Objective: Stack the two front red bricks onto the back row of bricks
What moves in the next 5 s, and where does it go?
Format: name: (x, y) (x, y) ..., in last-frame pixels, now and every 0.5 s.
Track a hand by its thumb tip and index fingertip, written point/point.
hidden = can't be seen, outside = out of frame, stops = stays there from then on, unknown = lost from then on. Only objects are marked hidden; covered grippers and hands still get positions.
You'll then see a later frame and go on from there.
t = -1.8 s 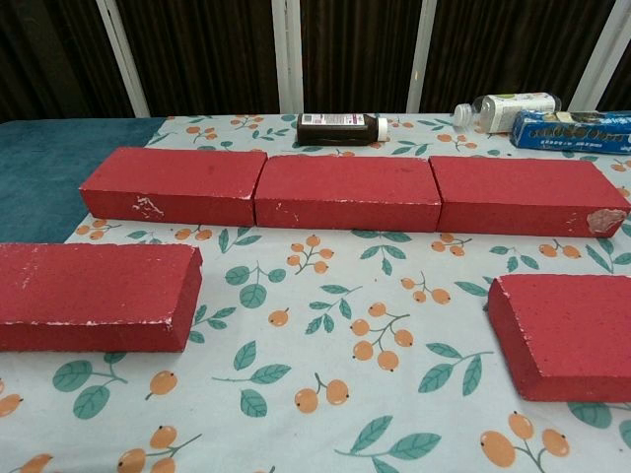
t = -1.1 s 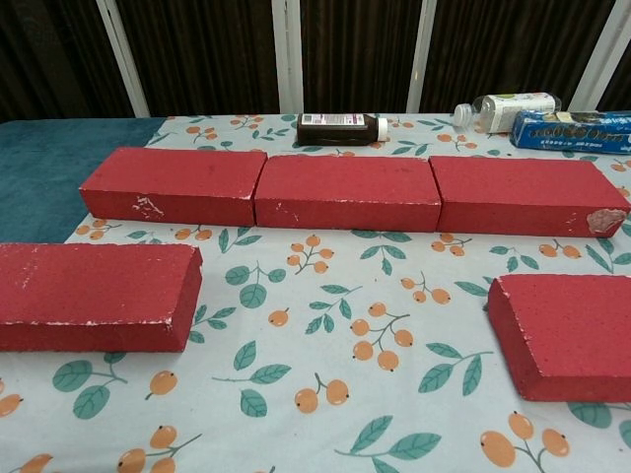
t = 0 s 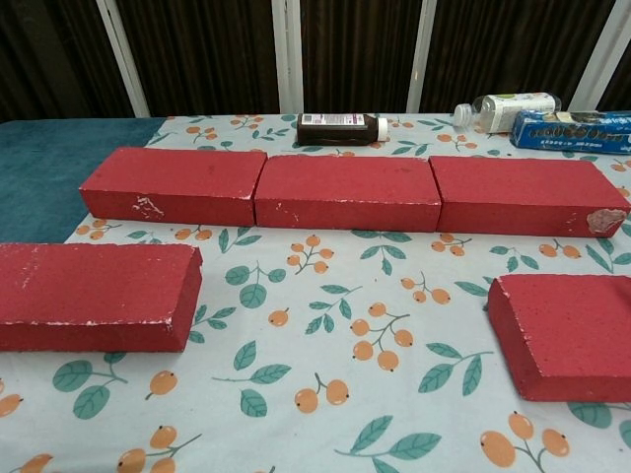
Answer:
red brick: (623, 337) (623, 337) (623, 334) (623, 331) (614, 255) (556, 154) (475, 126) (435, 136) (436, 147) (441, 155) (444, 163)
right robot hand: outside (629, 370)/(582, 260) (629, 377)/(570, 267) (629, 382)/(561, 273) (629, 304)/(561, 193) (561, 188)/(509, 103) (464, 152)/(431, 84) (418, 158)/(393, 97) (420, 169)/(394, 110) (425, 176)/(398, 117) (428, 184)/(402, 125)

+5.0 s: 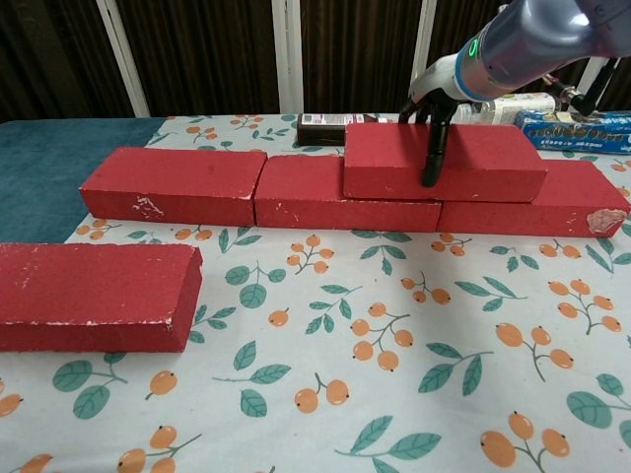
left robot hand: outside outside outside outside outside outside outside outside outside (0, 301)/(65, 202) (20, 310)/(95, 213)
right robot hand: (428, 184)/(402, 125) (427, 187)/(401, 128) (430, 188)/(403, 129) (431, 187)/(404, 127) (427, 177)/(400, 117) (421, 137)/(384, 65) outside outside outside outside outside

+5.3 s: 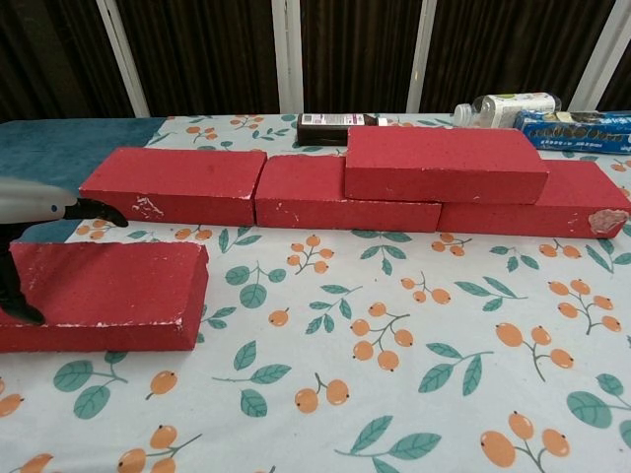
red brick with chipped edges: (80, 297) (80, 296) (80, 296) (80, 294) (79, 291) (110, 225) (165, 129) (210, 110) (222, 133) (239, 146) (247, 155)
left robot hand: (40, 320)/(125, 225) (27, 327)/(120, 232) (32, 327)/(118, 233) (36, 332)/(121, 241) (36, 330)/(119, 242) (73, 258)/(143, 178) (138, 157)/(185, 86) (187, 131)/(226, 75) (200, 152)/(243, 100) (216, 164)/(263, 111) (223, 172)/(270, 118)

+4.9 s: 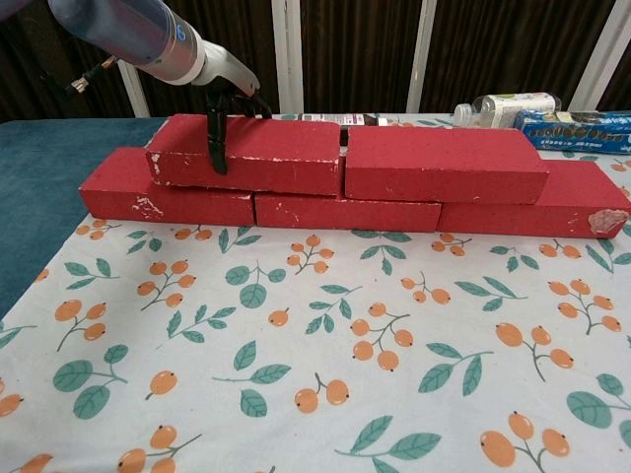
left robot hand: (222, 171)/(268, 118) (229, 172)/(275, 118) (229, 174)/(274, 121) (233, 176)/(278, 124) (234, 177)/(278, 125) (233, 177)/(279, 124) (232, 177)/(277, 123) (230, 174)/(276, 120) (209, 147)/(257, 95) (164, 87)/(211, 25) outside

